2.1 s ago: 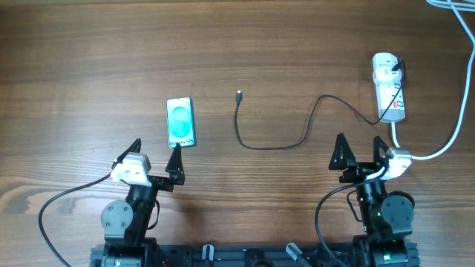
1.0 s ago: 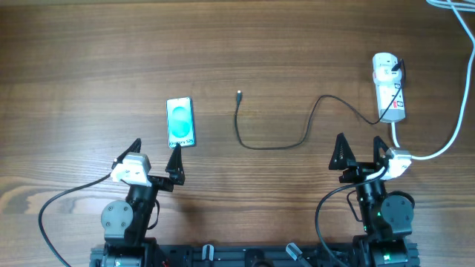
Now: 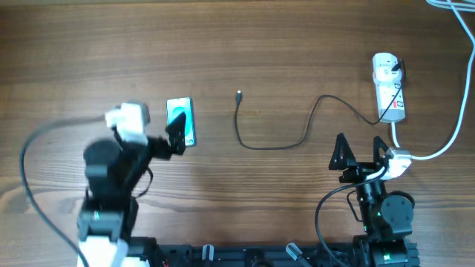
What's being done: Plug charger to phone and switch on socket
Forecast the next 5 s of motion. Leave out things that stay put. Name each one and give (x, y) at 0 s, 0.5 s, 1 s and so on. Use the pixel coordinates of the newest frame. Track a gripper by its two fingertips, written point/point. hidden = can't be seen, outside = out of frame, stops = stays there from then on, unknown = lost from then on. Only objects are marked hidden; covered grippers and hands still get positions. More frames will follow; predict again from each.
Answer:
phone with turquoise screen: (180, 122) (180, 122) (180, 122) (180, 122) (180, 122) (180, 122) (181, 124) (194, 118) (219, 105) (241, 93) (238, 84)
robot's left gripper: (146, 110)/(183, 115) (154, 91)/(188, 88) (160, 101)/(193, 94) (165, 115)/(197, 111) (165, 122)/(196, 117) (165, 122)/(194, 118) (171, 122)/(193, 119) (175, 107)/(197, 104) (216, 106)/(231, 92) (241, 101)/(247, 76) (236, 94)/(240, 68)

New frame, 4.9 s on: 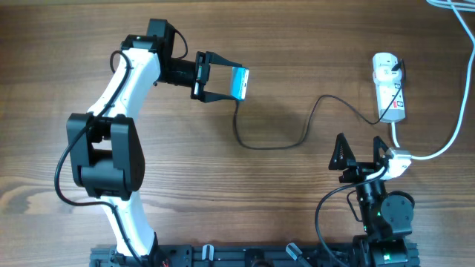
phone with turquoise screen: (238, 84) (238, 84) (222, 90) (205, 95) (197, 99) (201, 96) (206, 94) (211, 94) (216, 93) (219, 92) (220, 90)
robot's left gripper: (236, 94)/(240, 68) (236, 94)/(240, 68) (235, 95)/(239, 69) (198, 105)/(209, 85) (188, 105)/(199, 86) (190, 104)/(202, 86) (201, 99)/(213, 81) (206, 98)/(218, 79) (210, 99)/(222, 80) (210, 98)/(222, 79) (209, 101)/(226, 72)
robot's right gripper: (341, 135)/(375, 137) (341, 135)/(375, 137) (341, 135)/(375, 137) (341, 135)/(375, 137) (347, 131)/(387, 133) (307, 93)/(339, 79) (245, 83)/(257, 87) (225, 89)/(237, 95) (220, 92)/(225, 95) (222, 93)/(223, 94) (217, 90)/(218, 90)

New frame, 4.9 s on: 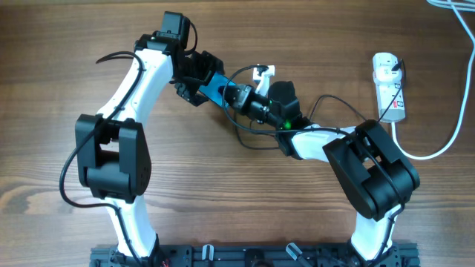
phone with turquoise screen: (220, 90) (219, 90) (234, 65) (234, 59) (235, 55) (234, 55) (195, 53) (187, 52) (177, 49) (175, 49) (180, 49)
robot's left gripper: (209, 99)/(224, 73) (195, 95)/(214, 67) (208, 69)/(217, 49) (229, 59)/(235, 46) (231, 54)/(235, 46) (231, 46)/(231, 46) (184, 46)/(184, 46) (185, 45)/(185, 44) (168, 40)/(168, 39) (170, 40)/(170, 40) (179, 41)/(179, 41)
robot's right gripper: (220, 89)/(220, 89) (226, 94)/(226, 94) (243, 70)/(243, 71) (244, 56)/(244, 57) (241, 59)/(240, 61) (243, 53)/(239, 69) (271, 63)/(278, 83) (256, 69)/(283, 77) (223, 81)/(254, 81) (226, 87)/(245, 89) (231, 92)/(243, 94)

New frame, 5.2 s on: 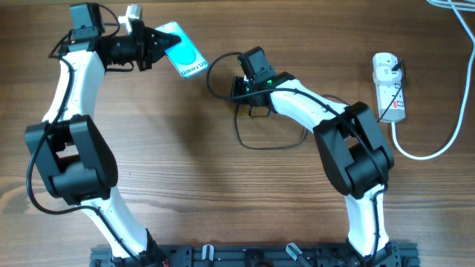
phone with turquoise screen: (182, 50) (182, 50) (183, 51) (183, 52) (183, 52) (189, 53) (195, 54) (199, 56) (207, 59) stops
black charger cable: (310, 121) (310, 123) (309, 125) (309, 124) (311, 118) (306, 122) (302, 126) stops
robot's left gripper: (179, 41)/(179, 41) (179, 42)/(179, 42) (179, 42)/(179, 42) (179, 42)/(179, 42) (180, 44)/(180, 43) (181, 41)/(181, 41) (199, 44)/(199, 44) (200, 45)/(200, 45) (209, 47)/(209, 47) stops
robot's right gripper: (232, 92)/(242, 94) (239, 96)/(239, 96) (237, 102)/(240, 102) (236, 105)/(238, 105) (241, 81)/(242, 81) (225, 100)/(225, 100) (220, 101)/(220, 101) (221, 99)/(221, 99) (220, 100)/(221, 100) (221, 99)/(221, 99) (223, 96)/(223, 96)

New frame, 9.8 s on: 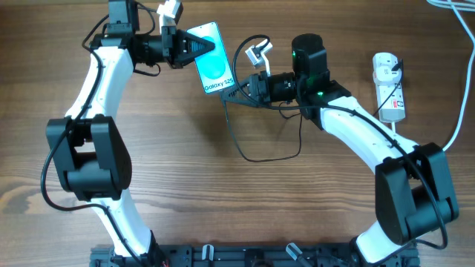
phone with turquoise screen: (211, 58) (217, 62) (219, 80) (223, 95) (225, 106) (224, 108) (222, 109) stops
black charger cable: (301, 127) (303, 129) (301, 134) (302, 138) stops
robot's left gripper: (214, 47)/(214, 47) (220, 51)/(220, 51) (220, 70)/(221, 70) (228, 91)/(228, 91) (228, 99)/(228, 99) (224, 102)/(231, 99) (214, 102)/(225, 98) (194, 100)/(208, 97) (171, 57)/(191, 53) (161, 60)/(198, 53) (161, 60)/(198, 53)
robot's right gripper: (224, 95)/(224, 96) (225, 95)/(227, 96) (227, 92)/(238, 94) (242, 93)/(259, 100) (248, 93)/(267, 100) (249, 92)/(268, 100) (249, 93)/(269, 101) (249, 95)/(269, 102) (278, 84)/(278, 84) (388, 68)/(389, 68) (429, 77)/(429, 77)

